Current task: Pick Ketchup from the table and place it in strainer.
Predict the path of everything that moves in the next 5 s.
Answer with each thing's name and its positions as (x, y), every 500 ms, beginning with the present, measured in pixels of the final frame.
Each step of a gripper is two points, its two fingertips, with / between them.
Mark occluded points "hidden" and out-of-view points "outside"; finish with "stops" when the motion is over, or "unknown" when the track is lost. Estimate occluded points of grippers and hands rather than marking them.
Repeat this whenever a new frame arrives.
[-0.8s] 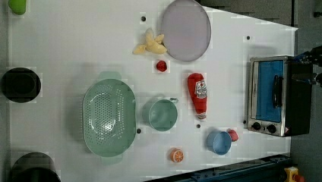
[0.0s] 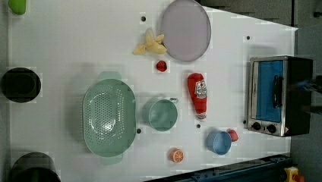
red ketchup bottle: (198, 94) (198, 94) (198, 94) (198, 94) (198, 94) (207, 94) (230, 88) (213, 97) (167, 114) (125, 119) (110, 115)
black robot gripper: (291, 87)/(302, 108) (230, 87)/(248, 94) (215, 87)/(234, 90) (199, 91)/(219, 91) (190, 96)/(207, 95) (199, 95)/(213, 94) (218, 89)/(236, 90) (199, 97)/(218, 100) (152, 114)/(172, 118) (118, 122)/(139, 126) (123, 119)/(145, 123)

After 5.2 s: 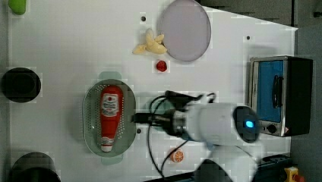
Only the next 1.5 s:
black robot gripper: (133, 118)/(155, 122) (204, 88)/(226, 102) (280, 81)/(293, 106) (295, 93)/(307, 117)

